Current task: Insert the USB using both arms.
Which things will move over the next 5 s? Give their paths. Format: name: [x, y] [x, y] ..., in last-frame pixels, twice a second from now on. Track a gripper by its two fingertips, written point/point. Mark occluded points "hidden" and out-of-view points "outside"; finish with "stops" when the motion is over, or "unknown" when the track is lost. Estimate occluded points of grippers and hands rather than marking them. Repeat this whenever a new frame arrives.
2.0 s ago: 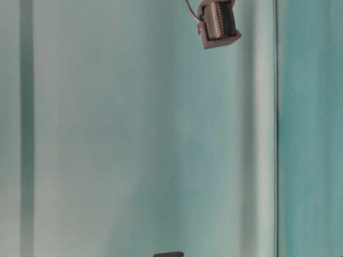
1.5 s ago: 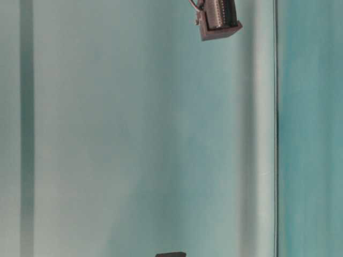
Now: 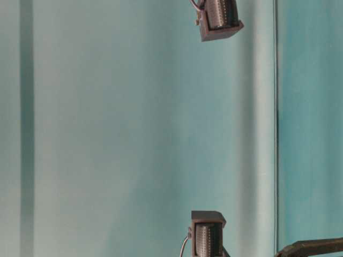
black USB socket with cable: hidden hidden hidden hidden hidden [290, 218] [233, 241] [219, 247] [227, 194] [242, 159] [242, 106]
metal-tipped USB plug with cable: hidden hidden hidden hidden hidden hidden hidden hidden [235, 3] [244, 12] [241, 12]
left gripper: outside outside outside outside outside outside outside outside [226, 5]/[243, 2] [235, 18]/[257, 7] [231, 18]/[253, 7]
right gripper: outside outside outside outside outside [293, 225]/[301, 222] [227, 246]/[251, 248] [204, 248]/[239, 245] [207, 193]/[247, 188] [225, 156]/[260, 154] [227, 106]/[258, 102]

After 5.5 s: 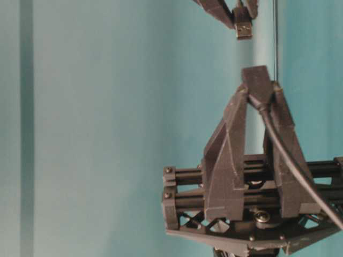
black USB socket with cable: [259, 87] [256, 82] [263, 77] [264, 75] [265, 72] [268, 71] [271, 71] [275, 70] [272, 67] stops
metal-tipped USB plug with cable: [242, 22] [244, 27] [249, 32] [251, 34] [253, 36] [259, 41] [263, 43] [264, 44] [265, 47] stops
left gripper: [233, 28]/[254, 17] [235, 32]/[256, 22] [239, 37]/[260, 27] [241, 40]/[262, 29] [243, 42]/[264, 31] [249, 47]/[270, 36] [253, 50]/[274, 39] [255, 51]/[275, 40] [255, 55]/[276, 45] [254, 58]/[276, 48] [254, 60]/[277, 50]
right gripper: [244, 87]/[275, 84] [242, 81]/[272, 78] [249, 76]/[278, 73] [250, 73]/[279, 71] [252, 71]/[280, 69] [254, 69]/[283, 67] [257, 69]/[286, 67] [261, 68]/[290, 67] [258, 65]/[286, 63] [259, 63]/[287, 62] [259, 60]/[287, 59]

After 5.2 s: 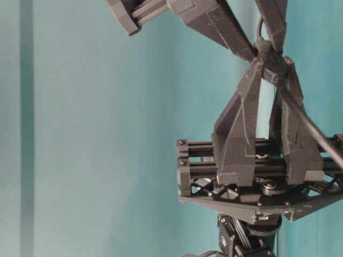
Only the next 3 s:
black USB socket with cable: [273, 67] [275, 72] [270, 74] [273, 79] hidden hidden hidden
left gripper: [255, 60]/[279, 51] [258, 62]/[283, 52] [206, 46]/[258, 31] [150, 18]/[186, 13] outside outside outside
right gripper: [259, 59]/[287, 58] [261, 64]/[289, 63] [258, 67]/[284, 67] [262, 72]/[287, 74] outside outside outside

